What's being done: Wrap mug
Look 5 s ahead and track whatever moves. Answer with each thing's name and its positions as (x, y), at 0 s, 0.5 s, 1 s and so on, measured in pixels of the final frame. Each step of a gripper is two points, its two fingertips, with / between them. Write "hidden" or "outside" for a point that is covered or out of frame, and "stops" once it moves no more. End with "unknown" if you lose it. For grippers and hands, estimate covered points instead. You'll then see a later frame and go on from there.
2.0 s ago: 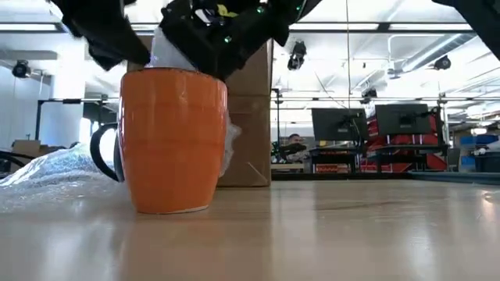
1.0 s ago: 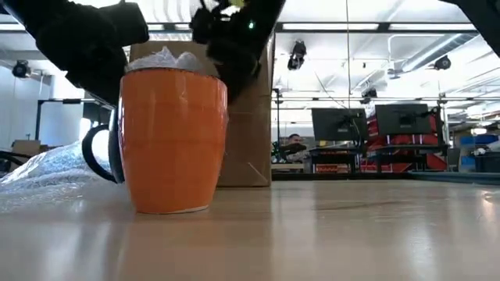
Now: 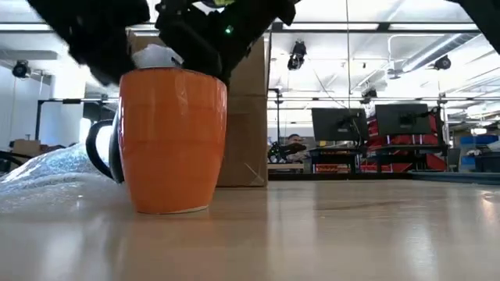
dark mug: (141, 148) (141, 148) (139, 149) (135, 148) (132, 147) (130, 146) (131, 146) (144, 147) (149, 147) (143, 147) (138, 148)
left gripper: (142, 91)/(123, 92) (147, 87)/(127, 87) (133, 114)/(120, 114) (129, 116)/(118, 115) (126, 118)/(115, 117) (127, 114)/(116, 113) (136, 99)/(121, 100) (140, 105)/(126, 107) (142, 101)/(129, 102) (137, 110)/(126, 110) (134, 122)/(124, 122)
right gripper: (200, 103)/(212, 105) (200, 103)/(212, 105) (162, 61)/(170, 64) (166, 69)/(174, 71) (170, 76)/(178, 78) (173, 87)/(183, 88) (177, 101)/(189, 103) (180, 112)/(194, 113) (179, 107)/(192, 109) (178, 108)/(191, 109) (180, 113)/(193, 114)

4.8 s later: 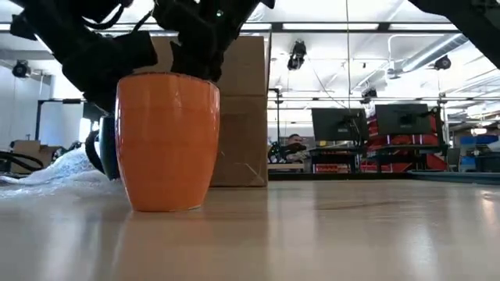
dark mug: (136, 148) (141, 148) hidden (152, 148) hidden hidden hidden hidden hidden hidden hidden
bubble wrap sheet: (105, 165) (106, 165) (110, 165) (112, 165) (115, 163) (119, 161) (123, 160) (127, 159) (127, 157) (128, 154) (124, 135)
left gripper: (132, 123)/(122, 123) (137, 120)/(126, 121) (145, 109)/(132, 110) (145, 104)/(131, 104) (140, 121)/(126, 120) (134, 144)/(121, 142) (123, 137)/(111, 133) (112, 123)/(99, 118) (55, 153)/(44, 156) (12, 174)/(3, 180) (65, 115)/(56, 113)
right gripper: (177, 111)/(191, 112) (183, 116)/(196, 118) (191, 118)/(205, 119) (189, 118)/(201, 119) (187, 117)/(199, 118) (187, 116)/(198, 117) (191, 117)/(201, 119) (196, 119)/(206, 121) (196, 119)/(206, 121) (194, 119)/(204, 120) (192, 121)/(202, 122)

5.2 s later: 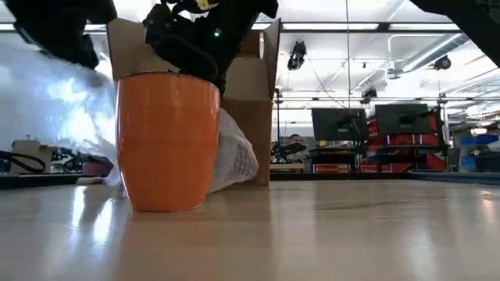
bubble wrap sheet: (121, 125) (164, 130) (153, 130) (141, 130) (135, 131) (133, 133) (130, 135) (131, 135) (131, 136) stops
left gripper: (97, 78)/(87, 76) (129, 61)/(121, 62) (135, 68)/(127, 69) (141, 75)/(133, 76) (145, 77)/(137, 78) (149, 76)/(140, 78) (153, 75)/(144, 77) (152, 75)/(143, 78) (153, 79)/(143, 81) (150, 77)/(137, 80) (168, 75)/(133, 82)
right gripper: (191, 123)/(202, 125) (169, 87)/(181, 90) (183, 98)/(194, 100) (198, 110)/(207, 109) (197, 108)/(206, 108) (185, 98)/(195, 99) (173, 88)/(184, 90) (167, 90)/(178, 92) (200, 117)/(210, 116) (187, 91)/(197, 92) (192, 110)/(203, 110)

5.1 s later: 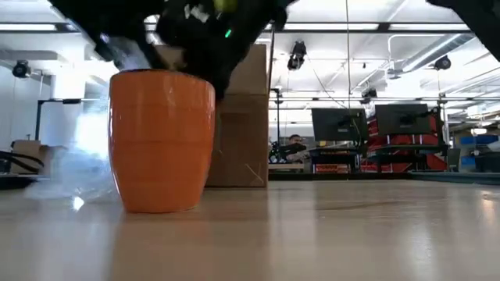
orange mug: (162, 140) (162, 140) (162, 140) (162, 140) (162, 140) (162, 140) (162, 140) (192, 136) (230, 131) (302, 131) (386, 141)
bubble wrap sheet: (128, 138) (132, 137) (142, 131) (161, 126) (158, 126) (158, 126) (158, 126) (163, 128) (170, 130) (174, 132) (175, 132)
left gripper: (172, 75)/(133, 82) (141, 57)/(120, 70) (133, 100)/(115, 107) (138, 95)/(129, 96) (143, 103)/(136, 103) (148, 105)/(142, 105) (149, 106)/(144, 105) (150, 106)/(145, 106) stops
right gripper: (193, 113)/(204, 114) (198, 120)/(208, 121) (198, 122)/(208, 123) (190, 114)/(201, 116) (168, 83)/(180, 86) (176, 74)/(188, 77) (164, 34)/(174, 37) (196, 55)/(202, 53) (240, 92)/(242, 86) (315, 119)/(312, 110) (395, 134)/(392, 124)

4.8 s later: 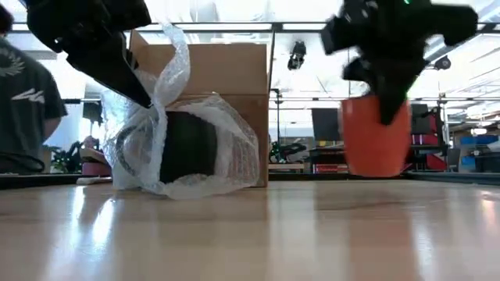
orange mug: (376, 136) (402, 149) (406, 152) stops
bubble wrap sheet: (175, 132) (175, 132) (175, 132) (174, 132) (171, 130) (155, 138) (161, 137) (167, 136) (172, 133) (177, 130) (182, 129)
cardboard box: (197, 115) (197, 115) (197, 115) (197, 115) (197, 115) (197, 115) (197, 115) (197, 115) (200, 113) (203, 111) (206, 110)
left gripper: (152, 105)/(148, 108) (152, 105)/(148, 108) (152, 105)/(148, 108) (150, 101)/(145, 105) (134, 96)/(129, 99) (118, 131)/(108, 136) (131, 139)/(123, 144) (145, 148)/(139, 152) (150, 116)/(142, 121) (155, 85)/(146, 90) (164, 70)/(153, 75)
right gripper: (387, 126)/(383, 116) (408, 146)/(405, 135) (373, 102)/(376, 92) (278, 138)/(278, 132) (251, 166)/(247, 162) (244, 161)/(238, 158) (232, 153)/(228, 149) (221, 146)/(217, 141) (234, 142)/(229, 137) (247, 139)/(241, 132) (245, 128)/(247, 123)

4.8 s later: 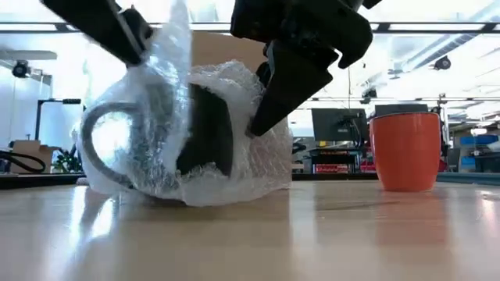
dark mug: (172, 144) (175, 143) (178, 142) (179, 142) (180, 142) (180, 142) (183, 142) (189, 142) (195, 141) (201, 143) (214, 145)
bubble wrap sheet: (180, 128) (185, 131) (189, 134) (191, 135) (193, 136) (191, 136) (192, 133) (202, 125) (211, 118) (216, 122) (233, 130)
cardboard box: (205, 110) (206, 110) (207, 109) (207, 109) (207, 109) (207, 109) (207, 109) (214, 110) (220, 110) stops
left gripper: (158, 66)/(148, 72) (173, 75)/(162, 79) (188, 83)/(176, 87) (148, 94)/(138, 99) (117, 98)/(109, 105) (179, 75)/(168, 81) (100, 114)/(92, 119) (129, 100)/(120, 110) (158, 86)/(147, 100) (164, 93)/(154, 103) (189, 93)/(175, 105)
right gripper: (255, 137)/(248, 130) (230, 114)/(246, 113) (206, 91)/(243, 97) (202, 86)/(245, 93) (203, 85)/(246, 93) (204, 85)/(247, 94) (206, 85)/(249, 94) (204, 62)/(250, 71) (201, 38)/(250, 48) (185, 71)/(240, 71) (210, 83)/(242, 84)

